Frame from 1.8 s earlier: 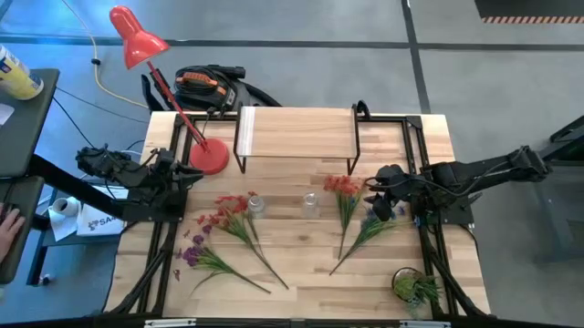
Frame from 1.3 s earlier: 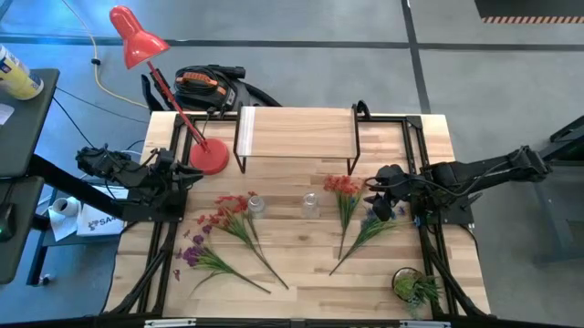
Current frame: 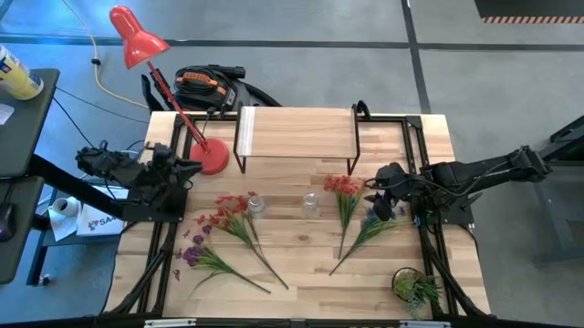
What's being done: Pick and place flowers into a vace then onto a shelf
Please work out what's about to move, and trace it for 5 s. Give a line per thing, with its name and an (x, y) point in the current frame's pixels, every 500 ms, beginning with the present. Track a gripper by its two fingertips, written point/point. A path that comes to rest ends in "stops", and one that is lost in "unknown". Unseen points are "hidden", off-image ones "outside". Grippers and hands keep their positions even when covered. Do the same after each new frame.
robot's left gripper: (202, 162)/(204, 166) (195, 145)/(195, 146) (197, 146)/(196, 147) (205, 164)/(204, 167) (206, 166)/(205, 169) (206, 166)/(206, 170) (206, 164)/(206, 167) (205, 161)/(205, 164) stops
robot's right gripper: (363, 196)/(367, 187) (348, 173)/(353, 170) (347, 224)/(347, 215) (360, 251)/(357, 242) (354, 254)/(364, 251) (346, 255)/(354, 249) (358, 257)/(354, 247) (361, 255)/(356, 245) (361, 252)/(357, 243) (358, 246)/(358, 245) (360, 237)/(360, 237)

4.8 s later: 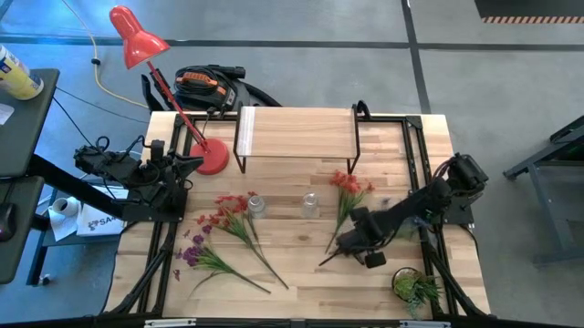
blue flower bunch: (386, 230) (364, 241) (341, 252) (314, 236) (335, 166) (365, 113) (350, 155) (329, 221) (319, 284) (286, 261) (270, 266)
robot's left gripper: (204, 158)/(205, 161) (204, 158)/(204, 160) (204, 158)/(204, 160) (204, 158)/(205, 161) (205, 161)/(205, 164) (205, 162)/(205, 164) (205, 161)/(205, 164) (205, 160)/(205, 163) (206, 166)/(206, 169) (207, 175)/(206, 178) (207, 176)/(206, 178)
robot's right gripper: (363, 239)/(363, 239) (349, 257)/(349, 257) (311, 240)/(311, 240) (287, 218)/(287, 218) (316, 137)/(317, 137) (336, 119)/(336, 119) (334, 134)/(334, 134) (315, 209)/(315, 209) (298, 251)/(298, 251) (281, 213)/(281, 213) (290, 236)/(290, 236)

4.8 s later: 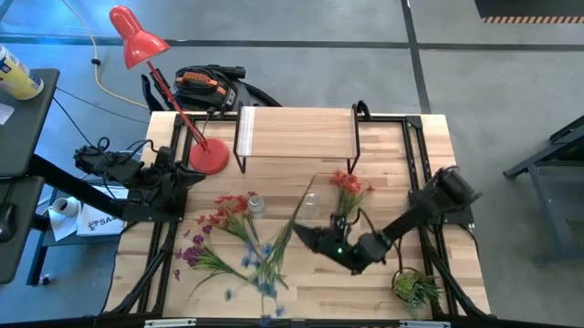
blue flower bunch: (271, 261) (267, 275) (271, 277) (272, 281) (274, 282) (276, 284) (277, 284) (277, 284) (277, 283) (277, 281) (264, 278)
robot's right gripper: (290, 225)/(290, 225) (285, 242)/(285, 242) (274, 242)/(274, 242) (269, 254)/(271, 252) (279, 267)/(282, 261) (301, 261)/(299, 251) (283, 248)/(276, 242) (282, 256)/(274, 253) (275, 249)/(267, 246) (277, 248)/(271, 244) (280, 243)/(280, 242)

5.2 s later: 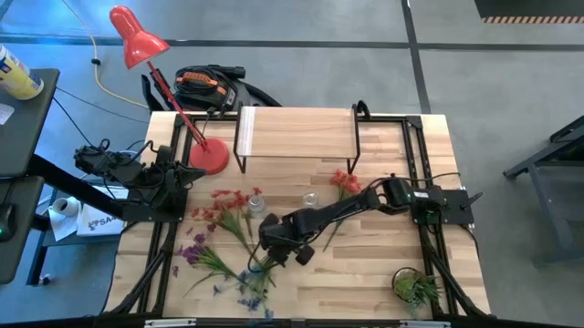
blue flower bunch: (255, 277) (230, 244) (247, 208) (263, 172) (286, 140) (322, 130) (319, 136) (301, 141) (305, 149) (309, 157) (311, 166)
robot's right gripper: (279, 247)/(279, 247) (263, 229)/(263, 229) (265, 163)/(265, 163) (290, 173)/(290, 173) (296, 168)/(296, 168) (330, 164)/(330, 164) (322, 169)/(322, 169) (306, 175)/(306, 175) (308, 180)/(308, 180) (311, 186)/(311, 186) (307, 191)/(310, 189)

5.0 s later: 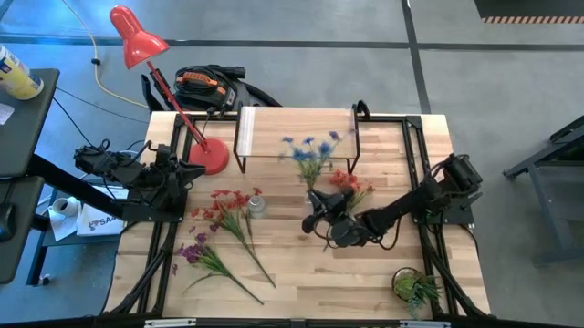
blue flower bunch: (311, 166) (295, 181) stops
robot's right gripper: (307, 191)/(310, 189) (303, 197)/(308, 193) (309, 207)/(313, 204) (300, 221)/(304, 218) (333, 263)/(336, 260) (325, 243)/(329, 241) (330, 221)/(328, 220) (309, 204)/(309, 202) (356, 219)/(358, 215) (353, 245)/(363, 241) (340, 224)/(349, 223)

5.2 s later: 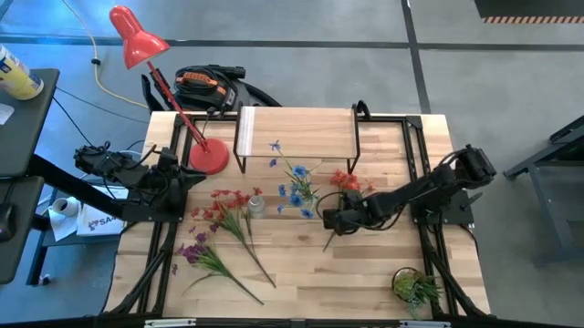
blue flower bunch: (297, 185) (297, 185) (297, 185) (297, 185) (297, 184) (297, 183) (297, 183) (298, 184) (301, 190) (304, 196) (311, 199)
orange-red flower bunch: (347, 202) (350, 201) (348, 198) (345, 181) (343, 145) (346, 124) (357, 151) (352, 159) (340, 158) (328, 157) (325, 164)
robot's right gripper: (334, 218)/(344, 218) (341, 214)/(351, 214) (358, 216)/(359, 216) (357, 198)/(357, 198) (345, 159)/(345, 159) (337, 139)/(337, 139) (346, 162)/(346, 162) (337, 171)/(337, 171) (322, 164)/(322, 164) (314, 170)/(315, 170) (313, 179)/(314, 178)

